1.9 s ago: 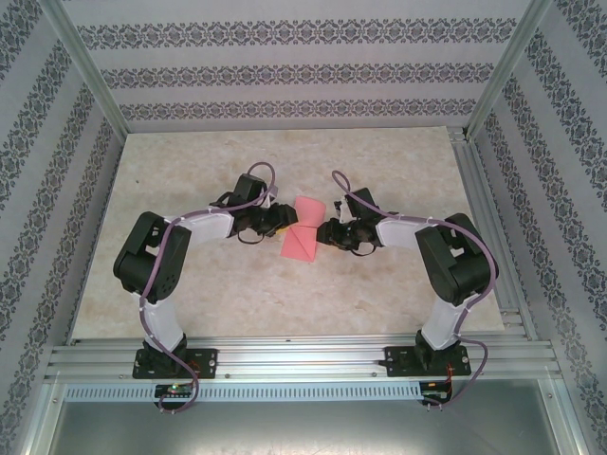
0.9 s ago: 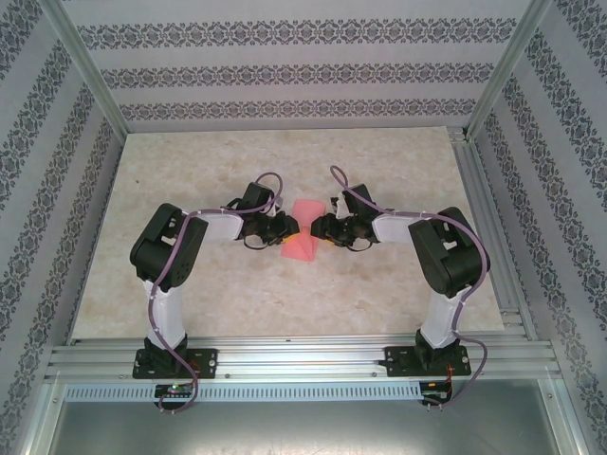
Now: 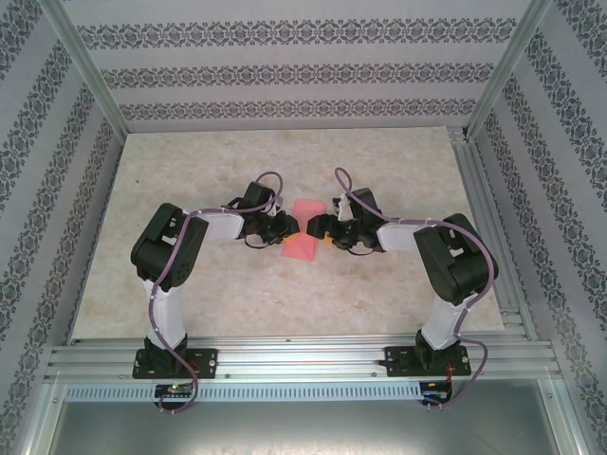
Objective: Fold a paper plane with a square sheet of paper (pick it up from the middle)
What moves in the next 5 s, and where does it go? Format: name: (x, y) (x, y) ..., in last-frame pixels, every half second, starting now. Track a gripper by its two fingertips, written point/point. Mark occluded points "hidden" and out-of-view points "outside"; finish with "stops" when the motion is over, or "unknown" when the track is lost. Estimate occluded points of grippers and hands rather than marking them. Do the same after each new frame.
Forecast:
pink sheet of paper: (303, 229) (303, 229) (303, 229) (304, 235) (308, 246) (310, 251) (310, 249) (310, 248) (309, 250) stops
robot's left gripper: (295, 236)/(299, 233) (295, 236)/(299, 233) (295, 236)/(299, 233) (292, 227)/(300, 222) (234, 212)/(243, 203) (203, 222)/(211, 211) (250, 220)/(258, 214) (293, 244)/(300, 241) (297, 242)/(306, 238) (304, 251)/(318, 241) (317, 252)/(333, 241)
robot's right gripper: (305, 231)/(320, 239) (307, 234)/(316, 239) (310, 237)/(313, 238) (318, 236)/(318, 236) (340, 223)/(340, 223) (305, 265)/(310, 258) (329, 241)/(348, 238) (332, 247)/(348, 251) (326, 251)/(338, 254) (318, 258)/(331, 261) (317, 258)/(330, 260)

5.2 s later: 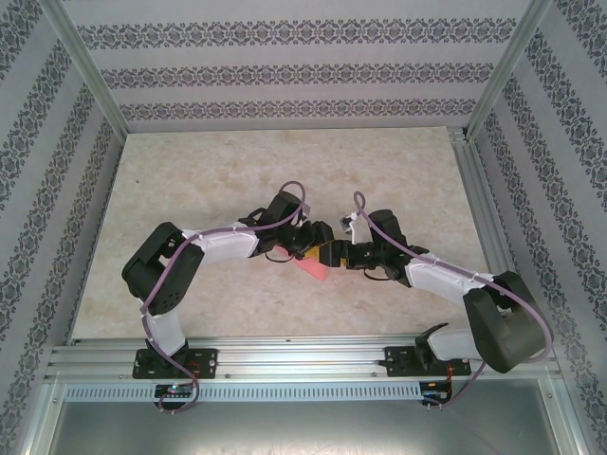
robot's left gripper: (319, 251)/(333, 240) (319, 251)/(327, 245) (320, 252)/(324, 249) (324, 251)/(324, 250) (314, 254)/(315, 254) (306, 256)/(307, 256) (301, 254)/(302, 254) (302, 254)/(302, 254) (301, 251)/(302, 251) (302, 255)/(303, 255) (303, 249)/(304, 249)
robot's right gripper: (315, 257)/(327, 259) (313, 258)/(325, 260) (313, 259)/(324, 262) (313, 259)/(325, 262) (322, 255)/(330, 257) (317, 265)/(323, 266) (314, 269)/(319, 270) (312, 271)/(315, 272) stops

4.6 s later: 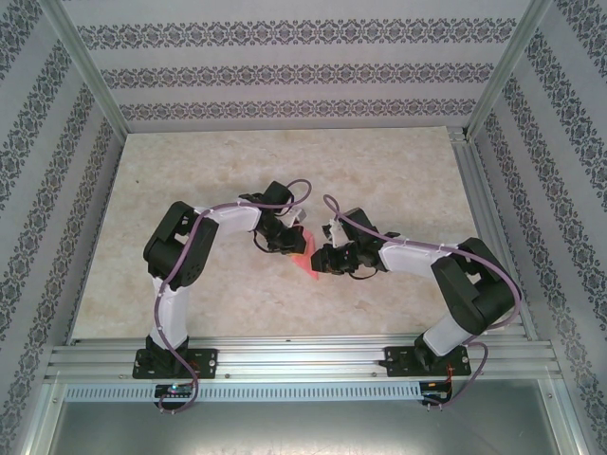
robot's right gripper: (310, 268)/(314, 269) (309, 271)/(313, 272) (309, 267)/(313, 268) (310, 271)/(314, 272) (312, 271)/(316, 272) (312, 269)/(315, 270) (311, 265)/(314, 266) (312, 269)/(315, 270) (313, 259)/(315, 260) (314, 243)/(317, 244) (311, 244)/(314, 246)

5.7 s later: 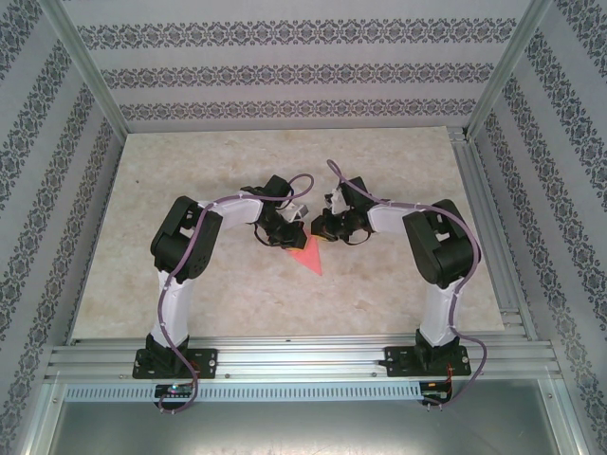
pink sheet of paper: (297, 243) (297, 243) (296, 243) (296, 243) (295, 243) (295, 243) (295, 242) (293, 242) (293, 241) (291, 241) (303, 228)
robot's left gripper: (303, 250)/(304, 250) (303, 250)/(304, 250) (302, 251)/(303, 251) (301, 251)/(303, 251) (301, 251)/(303, 251) (301, 251)/(303, 251) (301, 251)/(302, 251) (297, 246)/(305, 246) (282, 236)/(289, 236) (275, 230)/(282, 229) (264, 226)/(270, 224)
robot's right gripper: (309, 234)/(311, 235) (313, 235)/(314, 235) (315, 240)/(316, 241) (311, 238)/(312, 238) (312, 249)/(314, 250) (311, 268)/(312, 269) (308, 275)/(309, 276) (317, 257)/(323, 260) (310, 249)/(320, 253) (301, 256)/(306, 258) (313, 246)/(313, 246)

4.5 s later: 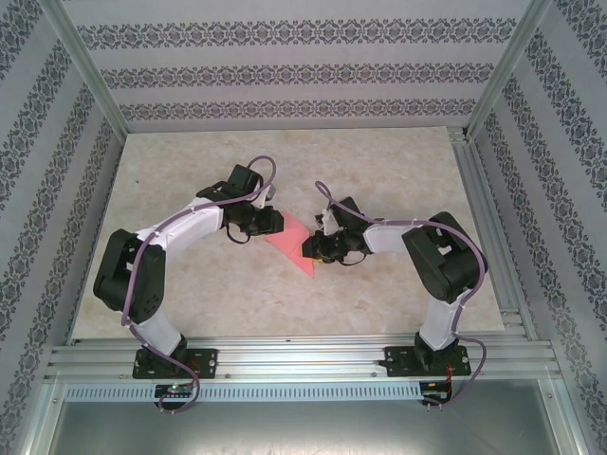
pink sheet of paper: (291, 241) (303, 228) (331, 218) (284, 253) (281, 255) stops
robot's left gripper: (275, 230)/(282, 229) (263, 226)/(270, 224) (231, 220)/(238, 215) (184, 221)/(189, 214) (197, 220)/(202, 212) (244, 230)/(253, 223) (247, 232)/(257, 225) (230, 224)/(241, 216) (230, 226)/(240, 218) stops
robot's right gripper: (301, 256)/(306, 258) (313, 246)/(313, 246) (329, 234)/(330, 234) (288, 276)/(293, 267) (284, 259)/(296, 251) (295, 259)/(301, 259) (282, 260)/(295, 256) (281, 263)/(295, 255) (290, 270)/(299, 264) stops

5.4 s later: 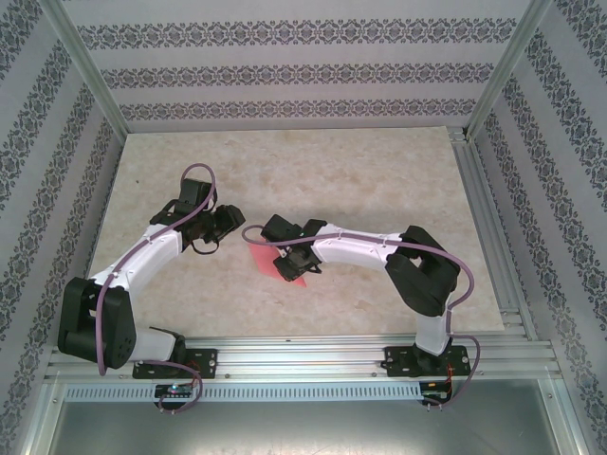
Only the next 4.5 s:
robot's left gripper: (231, 229)/(241, 221) (232, 229)/(242, 221) (232, 229)/(242, 222) (232, 231)/(242, 224) (232, 237)/(242, 229) (235, 240)/(245, 232) (252, 243)/(263, 230) (262, 233)/(272, 220) (266, 235)/(272, 226) (267, 235)/(272, 227)
robot's right gripper: (288, 273)/(295, 268) (287, 269)/(294, 265) (289, 271)/(294, 268) (282, 272)/(285, 271) (275, 276)/(277, 275) (275, 271)/(278, 271) (274, 269)/(276, 269) (272, 268)/(275, 268) (276, 267)/(283, 267) (281, 278)/(294, 272)

